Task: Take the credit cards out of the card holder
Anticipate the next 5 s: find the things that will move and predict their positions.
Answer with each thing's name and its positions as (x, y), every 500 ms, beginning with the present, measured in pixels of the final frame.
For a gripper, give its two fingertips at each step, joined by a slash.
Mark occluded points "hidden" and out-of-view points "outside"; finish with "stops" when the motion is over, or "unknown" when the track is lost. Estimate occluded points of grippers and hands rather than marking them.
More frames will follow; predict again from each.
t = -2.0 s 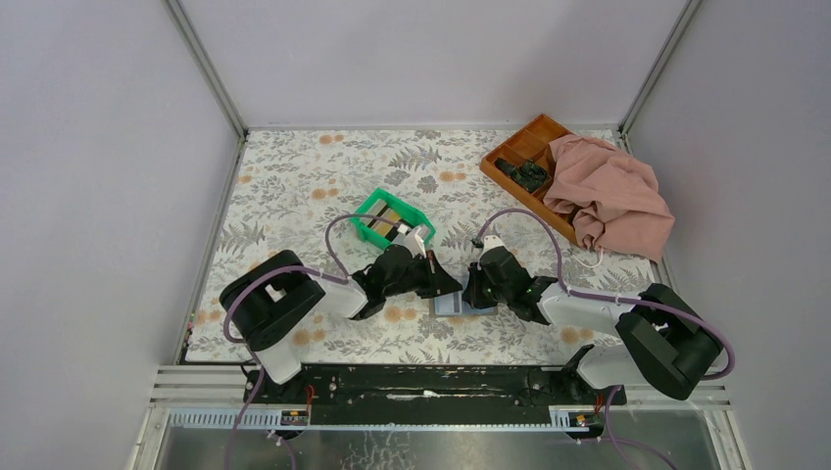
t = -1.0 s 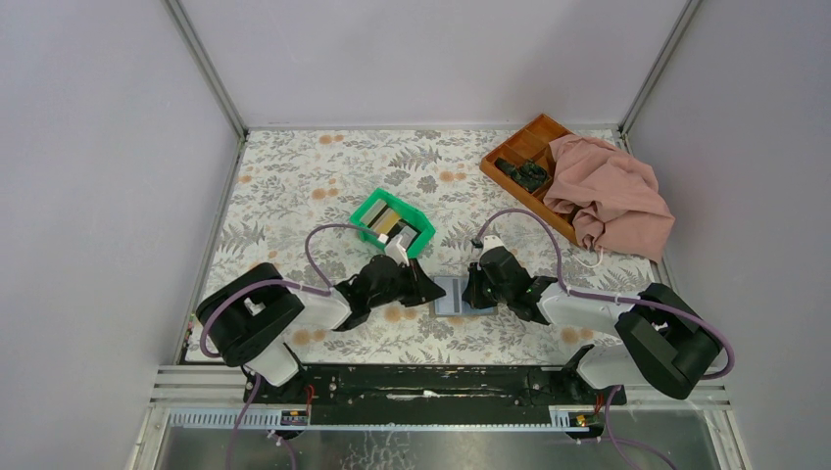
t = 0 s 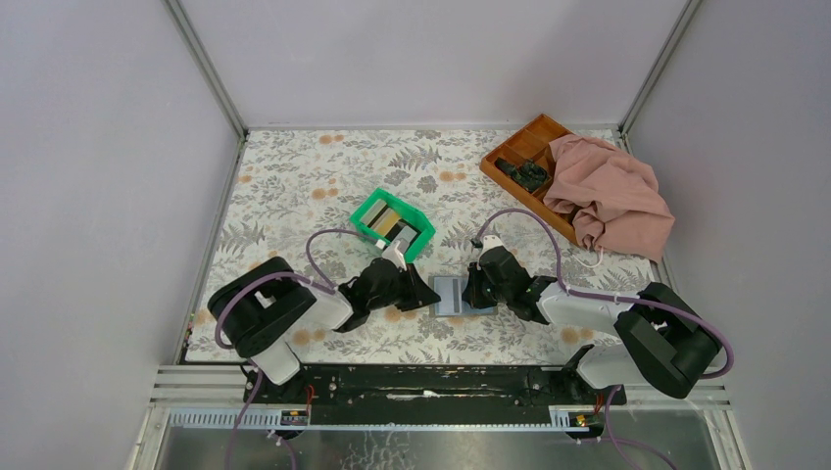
robot's left gripper: (438, 299)/(440, 298) (439, 299)/(441, 298) (442, 296)/(445, 295) (446, 295)/(449, 293) (457, 290)/(459, 289) (463, 287)/(464, 286) stops
robot's right gripper: (464, 295)/(464, 295) (463, 295)/(463, 295) (465, 293)/(465, 293) (468, 291)/(468, 291) (465, 295)/(465, 295) (468, 297)/(468, 297) (470, 294)/(478, 292) (469, 280)/(483, 277) stops

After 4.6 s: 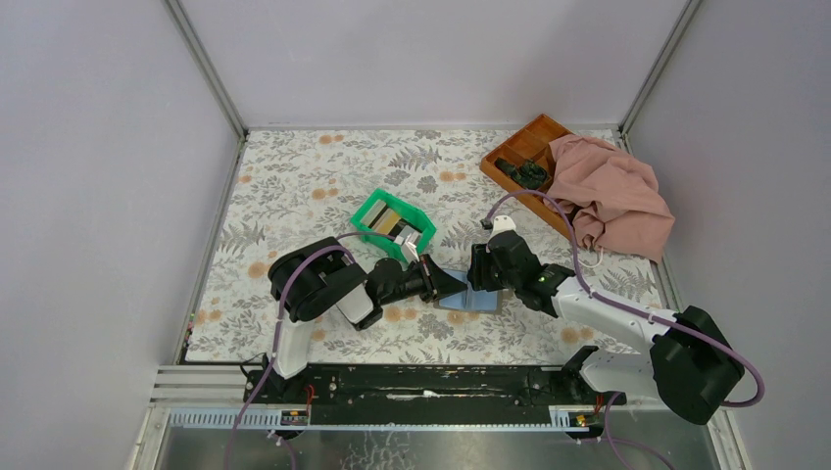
blue-grey card holder: (469, 291) (469, 291) (470, 292) (477, 297) (484, 300) (490, 303) (498, 309) (502, 310) stops
robot's left gripper: (465, 286)/(466, 285) (465, 287)/(466, 286) (464, 288)/(465, 286) (463, 289)/(464, 288) (463, 290)/(464, 289) (462, 290)/(464, 289) (474, 290)/(477, 290) (476, 300)/(478, 300) (478, 304)/(480, 303) (479, 308)/(481, 308) (472, 308)/(477, 308)
robot's right gripper: (469, 274)/(483, 271) (468, 275)/(483, 271) (469, 275)/(483, 271) (472, 276)/(487, 273) (476, 278)/(490, 275) (481, 279)/(495, 276) (484, 281)/(497, 278) (486, 281)/(498, 279) (498, 293)/(500, 293) (510, 307)/(511, 307) (505, 300)/(505, 300)

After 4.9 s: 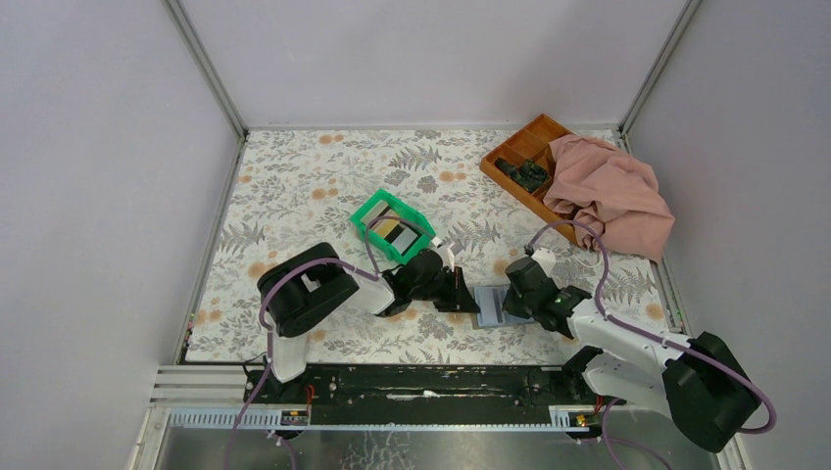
robot's left gripper: (477, 310)/(480, 310) (469, 298)/(472, 298) (472, 300)/(473, 300) (474, 300)/(475, 300) (474, 301)/(475, 301) (478, 299)/(479, 299) (484, 295)/(485, 295) (490, 293)/(491, 293) (493, 295)/(494, 295) (499, 294)/(500, 294) (503, 295)/(504, 295)
robot's right gripper: (506, 301)/(506, 301) (504, 299)/(504, 299) (503, 298)/(503, 298) (502, 298)/(502, 298) (501, 297)/(501, 297) (501, 298)/(501, 298) (502, 298)/(502, 298) (503, 302)/(506, 303) (504, 301)/(511, 302) (524, 300)/(526, 301) (518, 309)/(519, 309)

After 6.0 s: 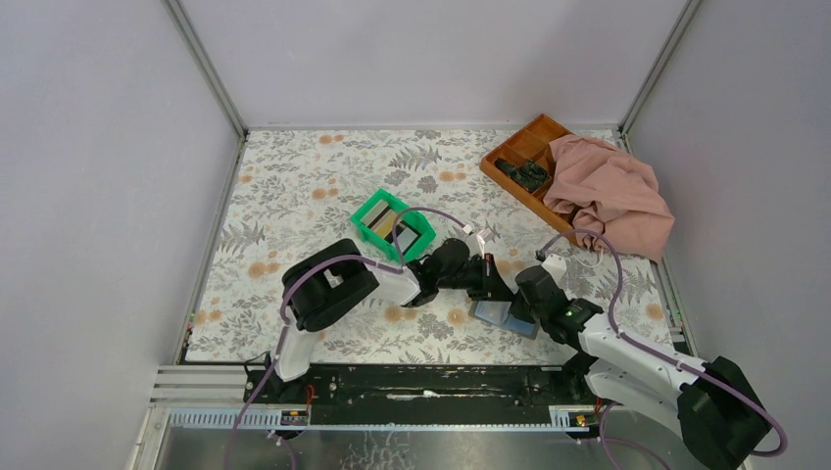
robot's left gripper: (514, 299)/(515, 299) (515, 305)/(516, 305) (511, 300)/(518, 300) (469, 286)/(477, 286) (471, 292)/(479, 292) (479, 297)/(487, 298) stops
robot's right gripper: (511, 302)/(511, 302) (520, 303)/(520, 303) (517, 279)/(526, 281) (510, 291)/(510, 291) (508, 299)/(508, 299) (507, 298)/(507, 298) (502, 299)/(511, 302) (501, 300)/(510, 302) (505, 304)/(514, 307) (506, 302)/(515, 305) (498, 303)/(509, 307)

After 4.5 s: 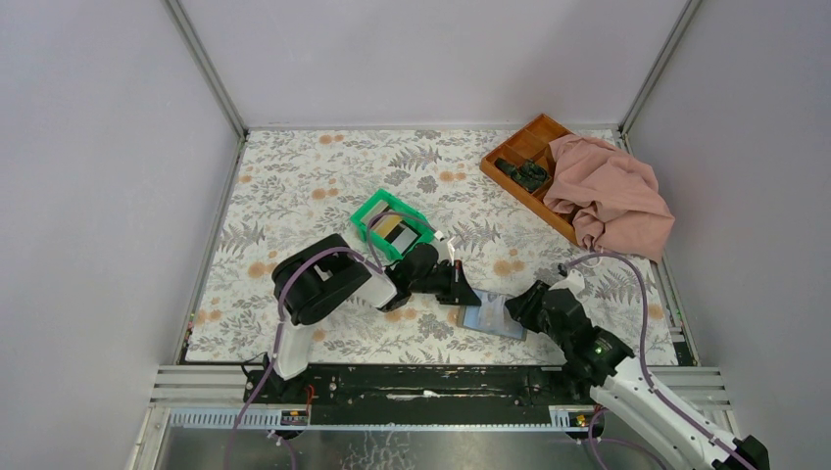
silver-white credit card: (508, 317) (508, 317) (508, 314) (508, 309) (506, 289) (498, 288) (495, 288) (493, 284) (464, 240) (423, 207) (394, 211)
robot's left gripper: (480, 301)/(480, 301) (481, 301)/(481, 301) (481, 301)/(481, 301) (476, 299)/(478, 299) (480, 271)/(490, 274) (486, 283)/(486, 286) (487, 291)/(487, 294) (487, 291)/(487, 291) (453, 237)/(453, 237) (404, 207)/(404, 207) (386, 216)/(386, 216)
robot's right gripper: (506, 301)/(515, 305) (498, 303)/(508, 307) (499, 302)/(499, 302) (509, 300)/(509, 300) (517, 281)/(517, 281) (509, 281)/(509, 281) (506, 278)/(506, 278) (508, 279)/(508, 279) (522, 278)/(533, 278) (501, 288)/(515, 288) (481, 302)/(495, 300)

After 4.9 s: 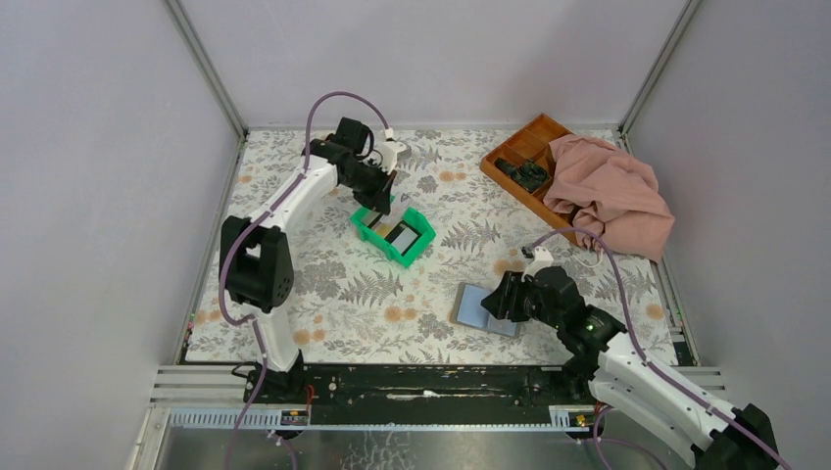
silver-white credit card: (395, 210) (390, 218) (388, 224) stops
robot's left gripper: (389, 210)/(389, 210) (383, 219)/(383, 219) (369, 208)/(389, 222) (413, 206)/(421, 210) (453, 246)/(485, 268) (478, 270)/(493, 279) (487, 309)/(496, 315) (479, 325)/(488, 327) (486, 320)/(492, 322) (478, 299)/(487, 301) (481, 301)/(489, 302)
robot's right gripper: (482, 301)/(496, 299) (480, 302)/(493, 300) (481, 303)/(494, 300) (503, 294)/(505, 294) (510, 295)/(510, 295) (513, 308)/(513, 308) (517, 317)/(517, 317) (515, 316)/(515, 316) (513, 313)/(513, 313) (511, 307)/(511, 307) (509, 305)/(509, 305)

